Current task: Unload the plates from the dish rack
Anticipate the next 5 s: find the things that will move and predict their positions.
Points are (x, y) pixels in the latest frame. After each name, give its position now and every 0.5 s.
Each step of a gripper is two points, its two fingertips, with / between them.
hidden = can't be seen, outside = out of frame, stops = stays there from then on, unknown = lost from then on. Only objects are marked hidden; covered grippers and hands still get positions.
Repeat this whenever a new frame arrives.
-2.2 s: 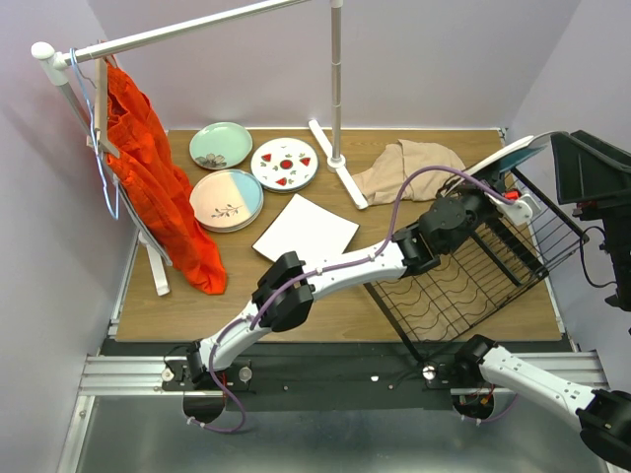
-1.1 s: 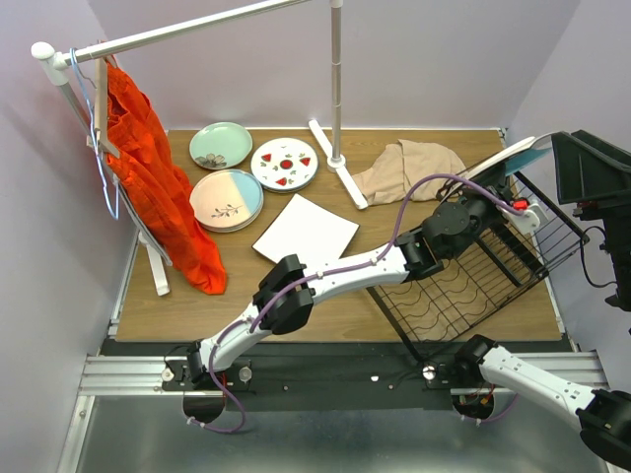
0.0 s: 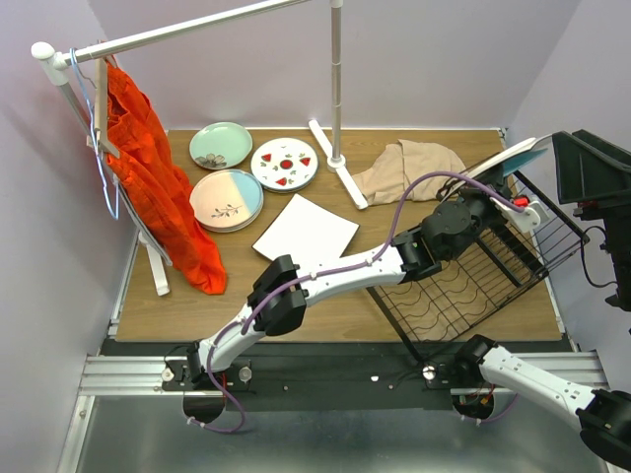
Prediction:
teal scalloped plate: (501, 173) (504, 172) (508, 182) (513, 192) (498, 201) (407, 205) (317, 210) (270, 219) (278, 224) stops
robot's left gripper: (500, 168)/(502, 170) (504, 168)/(506, 170) (512, 169)/(514, 171) (519, 196)/(521, 198) (498, 187)/(501, 189) (405, 181)/(407, 183) (277, 187)/(279, 187) (228, 208)/(229, 208) (238, 211)/(240, 211) (239, 211)/(247, 210) (205, 210)/(222, 202)
robot's right gripper: (561, 127)/(579, 126) (561, 127)/(580, 125) (561, 127)/(580, 125) (562, 127)/(580, 125) (561, 127)/(580, 125) (481, 126)/(500, 120) (362, 179)/(379, 172) (321, 215)/(330, 208) (314, 219)/(317, 216) stops

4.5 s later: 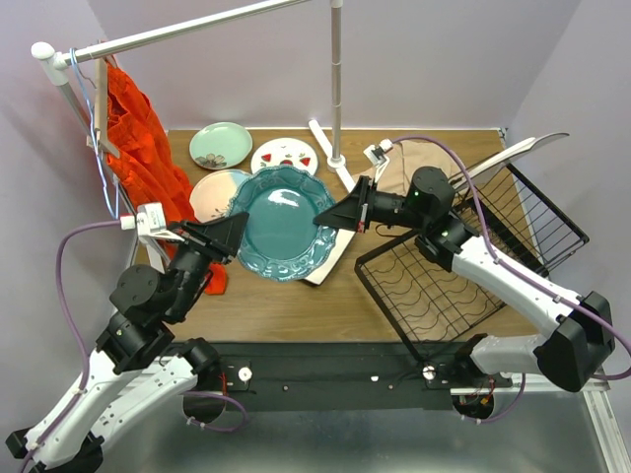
teal scalloped plate: (282, 224) (278, 222) (266, 256) (256, 292) (259, 297) (239, 297) stops
robot's left gripper: (239, 211)/(247, 210) (205, 210)/(221, 202) (147, 192)/(168, 179) (148, 192)/(171, 181) (150, 192)/(173, 181) (154, 190)/(176, 180) (154, 190)/(176, 180) (157, 187)/(179, 177) (160, 186)/(182, 177) (166, 182)/(188, 174) (169, 177)/(194, 174)
robot's right gripper: (315, 218)/(315, 218) (314, 216)/(314, 216) (293, 247)/(293, 247) (281, 286)/(281, 286) (285, 291)/(285, 291) (263, 291)/(263, 291) (255, 293)/(260, 294) (259, 298)/(269, 301) (262, 298)/(276, 300) (262, 292)/(276, 293) (260, 249)/(275, 246)

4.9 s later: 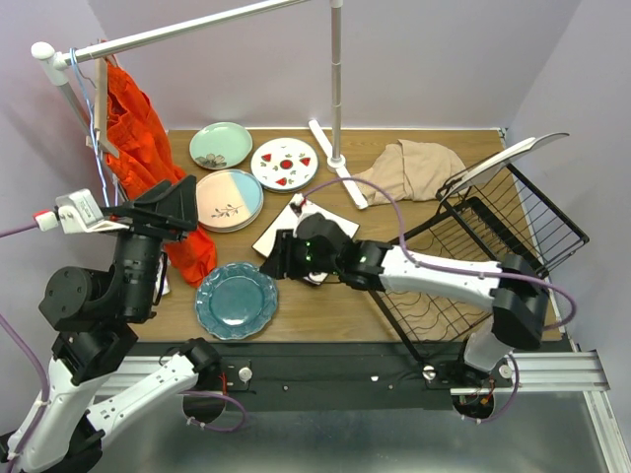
robot's left gripper: (169, 179)/(194, 173) (192, 169)/(218, 175) (279, 150)/(306, 159) (373, 141)/(400, 158) (455, 149)/(480, 172) (482, 161)/(504, 187) (485, 159)/(506, 183) (479, 153)/(496, 172) (492, 154)/(500, 163) (496, 156)/(499, 160) (497, 156)/(500, 160)
robot's right gripper: (260, 267)/(274, 265) (309, 167)/(328, 163) (399, 116)/(416, 113) (471, 114)/(483, 111) (517, 126)/(524, 122) (544, 130)/(548, 126) (541, 132)/(545, 129) (536, 133)/(541, 130) stops

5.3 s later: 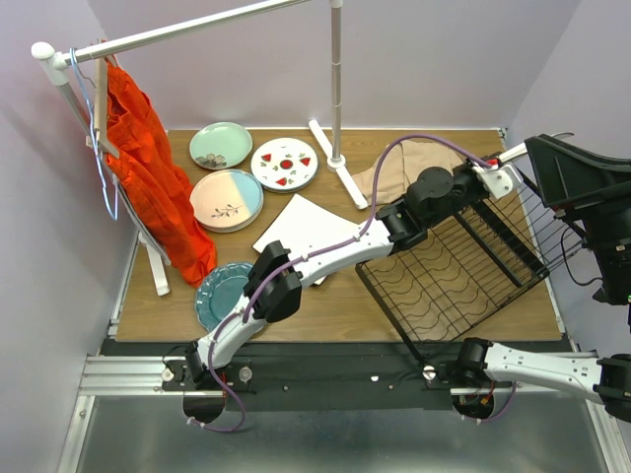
white square plate: (504, 162) (506, 158) (513, 150) (517, 140) (457, 131) (343, 132) (309, 167) (301, 196) (298, 208) (298, 212) (302, 213)
robot's left gripper: (498, 154)/(502, 158) (499, 154)/(502, 158) (499, 143)/(503, 148) (501, 129)/(506, 133) (434, 117)/(439, 119) (311, 138)/(313, 136) (282, 173)/(283, 170) (278, 213)/(278, 210) (277, 217)/(278, 213) (277, 223)/(278, 220) (282, 221)/(283, 218)
robot's right gripper: (532, 134)/(539, 132) (533, 133)/(540, 131) (534, 133)/(541, 131) (536, 133)/(543, 131) (533, 139)/(539, 133) (512, 139)/(519, 134) (473, 149)/(482, 144) (474, 159)/(482, 155) (476, 161)/(484, 157) (471, 161)/(479, 157) (470, 161)/(478, 156)

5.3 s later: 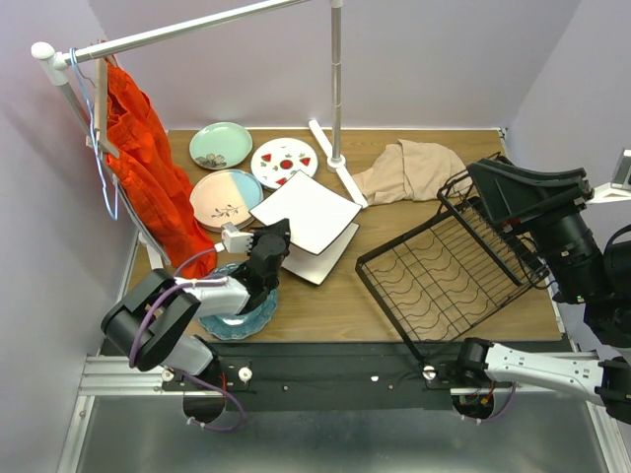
white square plate: (306, 212) (306, 217) (307, 221) (308, 222) (311, 223) (314, 225) stops
robot's left gripper: (284, 221)/(284, 218) (284, 228)/(285, 225) (285, 229)/(287, 224) (288, 230)/(291, 217) (293, 233)/(298, 217) (291, 246)/(295, 228) (287, 253)/(292, 233) (282, 256)/(287, 236) (259, 240)/(266, 222) (242, 216)/(259, 208) (276, 220)/(296, 227)
robot's right gripper: (471, 161)/(479, 157) (477, 161)/(484, 157) (477, 161)/(485, 157) (484, 162)/(490, 157) (489, 161)/(496, 157) (496, 161)/(502, 158) (496, 161)/(502, 157) (478, 155)/(487, 154) (341, 150)/(363, 149) (325, 155)/(339, 155) (324, 185)/(335, 184)

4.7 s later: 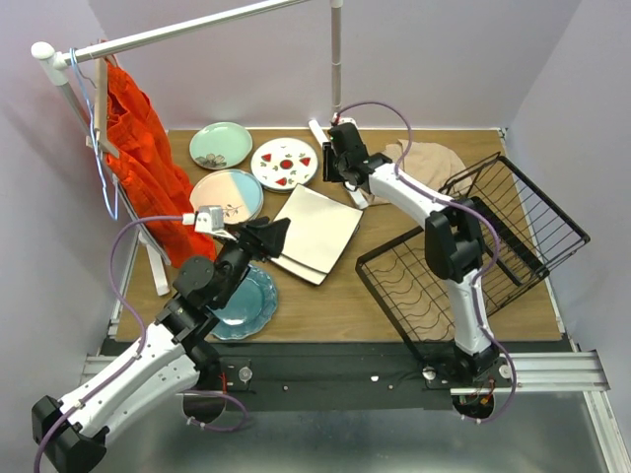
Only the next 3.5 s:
robot's left gripper: (268, 217)/(288, 218) (272, 219)/(292, 227) (272, 219)/(292, 227) (271, 218)/(290, 227) (271, 219)/(290, 227) (279, 203)/(302, 213) (275, 187)/(300, 204) (266, 198)/(289, 219)
robot's right gripper: (322, 173)/(334, 172) (327, 192)/(338, 190) (324, 194)/(334, 192) (321, 199)/(331, 196) (327, 204)/(337, 202) (327, 159)/(345, 158) (366, 159)/(400, 160) (386, 180)/(419, 180)

